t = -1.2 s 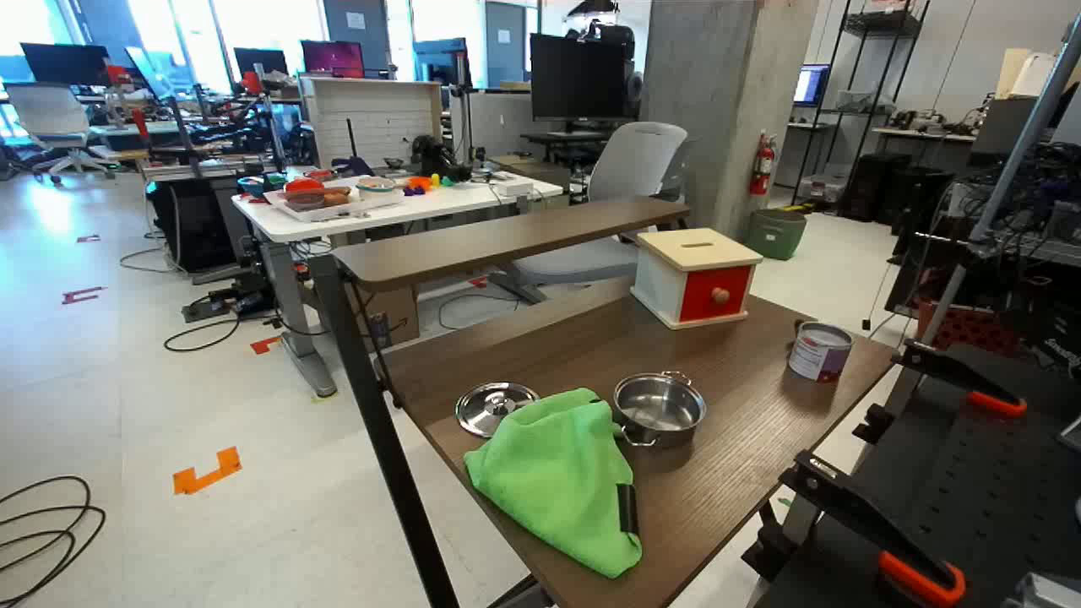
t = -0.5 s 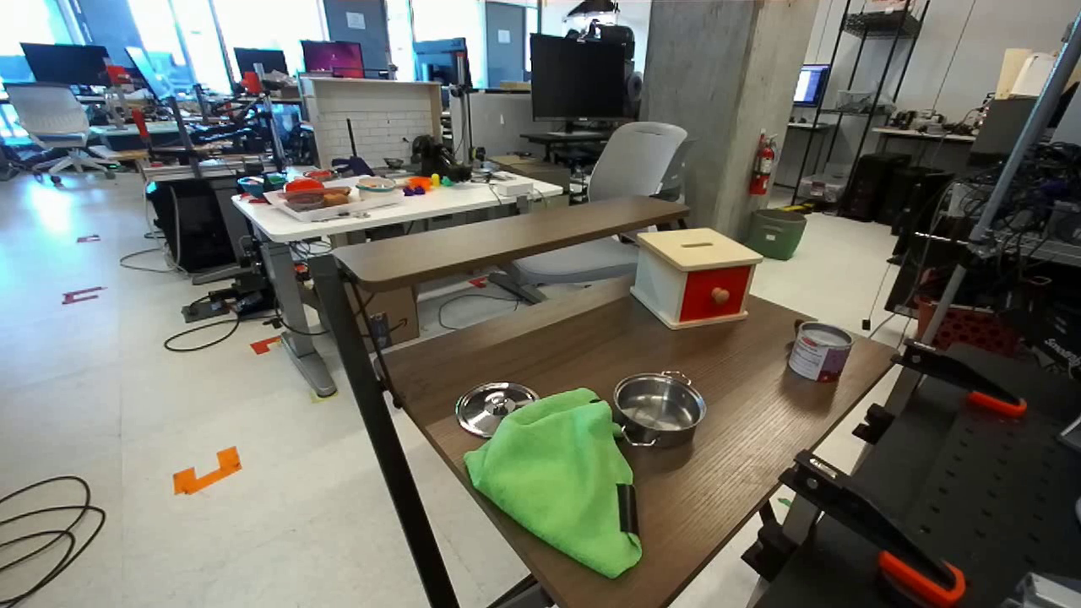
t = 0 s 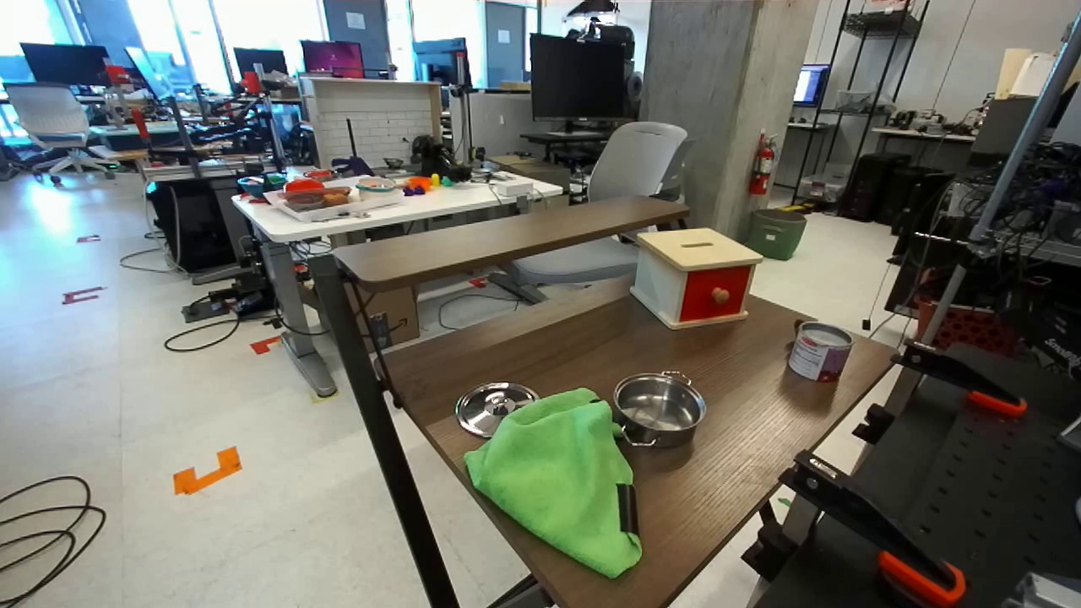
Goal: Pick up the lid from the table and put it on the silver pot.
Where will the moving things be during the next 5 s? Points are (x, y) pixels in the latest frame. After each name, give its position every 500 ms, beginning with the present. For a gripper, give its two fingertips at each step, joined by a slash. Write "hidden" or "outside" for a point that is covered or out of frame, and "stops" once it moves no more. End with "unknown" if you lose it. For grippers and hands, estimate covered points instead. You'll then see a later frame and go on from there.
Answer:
silver pot lid: (498, 410) (498, 410) (498, 410) (498, 410) (498, 410) (498, 410) (498, 410) (498, 404) (496, 385) (495, 366) (560, 365)
gripper: outside (755, 93)/(664, 62) (690, 252)/(604, 250) (632, 317)/(558, 335) (577, 336)/(506, 358) (559, 363)/(491, 388) (552, 380)/(488, 407) (523, 399)/(495, 411) (514, 400)/(500, 407) (509, 364)/(495, 370) (539, 342)/(526, 348)

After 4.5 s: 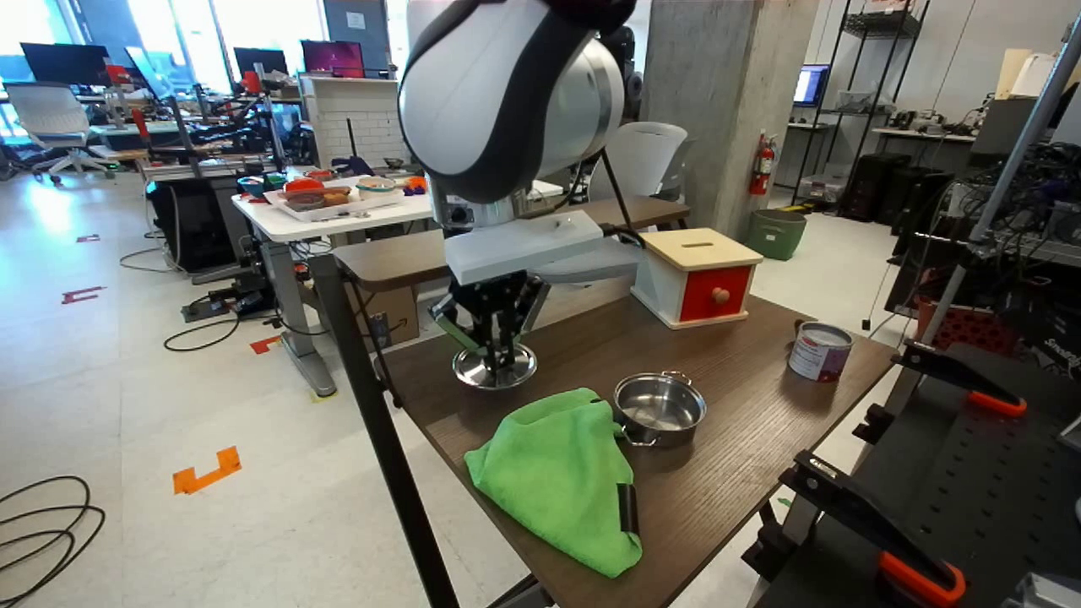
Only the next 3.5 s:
silver pot lid: (495, 365) (565, 365) (634, 366) (679, 369) (674, 377) (663, 396) stops
gripper: (509, 360)/(495, 365) (544, 343)/(531, 349) (645, 350)/(633, 358) (701, 364)/(689, 371) (688, 371)/(675, 378) (676, 392)/(663, 399) stops

